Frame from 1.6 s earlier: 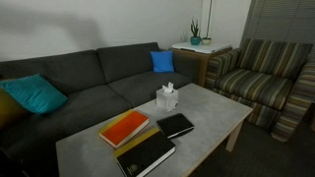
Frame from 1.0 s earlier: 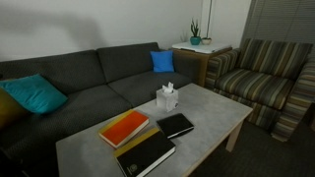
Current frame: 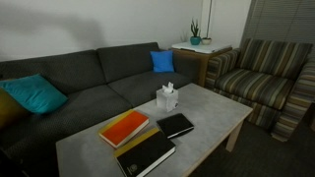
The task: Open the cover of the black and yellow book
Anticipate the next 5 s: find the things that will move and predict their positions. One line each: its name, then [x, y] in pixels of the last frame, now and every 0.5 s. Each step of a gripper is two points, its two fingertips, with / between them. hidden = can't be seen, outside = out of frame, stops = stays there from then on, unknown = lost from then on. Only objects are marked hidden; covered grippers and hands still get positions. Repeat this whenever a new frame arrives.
black two-finger gripper: outside outside [97, 39]/[135, 54] [102, 48]/[139, 63] [109, 58]/[144, 74] [120, 79]/[152, 94] [129, 103]/[156, 118] [137, 112]/[162, 127] [147, 121]/[170, 135] [148, 124]/[169, 139] [149, 128]/[169, 142]

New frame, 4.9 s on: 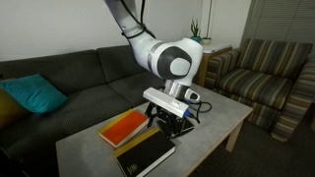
black two-finger gripper: [148, 127]/[168, 142] [152, 130]/[170, 145] [155, 132]/[173, 148] [158, 135]/[175, 150] [158, 135]/[173, 151] [157, 135]/[171, 152] [156, 135]/[169, 152] [154, 135]/[167, 152] [152, 135]/[165, 152] [151, 135]/[164, 152] [149, 132]/[162, 149]

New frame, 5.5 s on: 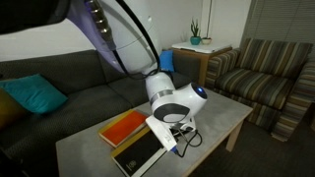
black and yellow book: [141, 151] [140, 151] [140, 150] [138, 147] [135, 144] [134, 143] stops
black two-finger gripper: [148, 128]/[161, 147] [149, 127]/[161, 145] [146, 121]/[159, 137] [138, 112]/[151, 127] [127, 104]/[140, 119] [113, 99]/[126, 114] [114, 105]/[125, 120] [109, 107]/[119, 123] [103, 103]/[111, 121] [104, 106]/[112, 124] [125, 110]/[139, 124]

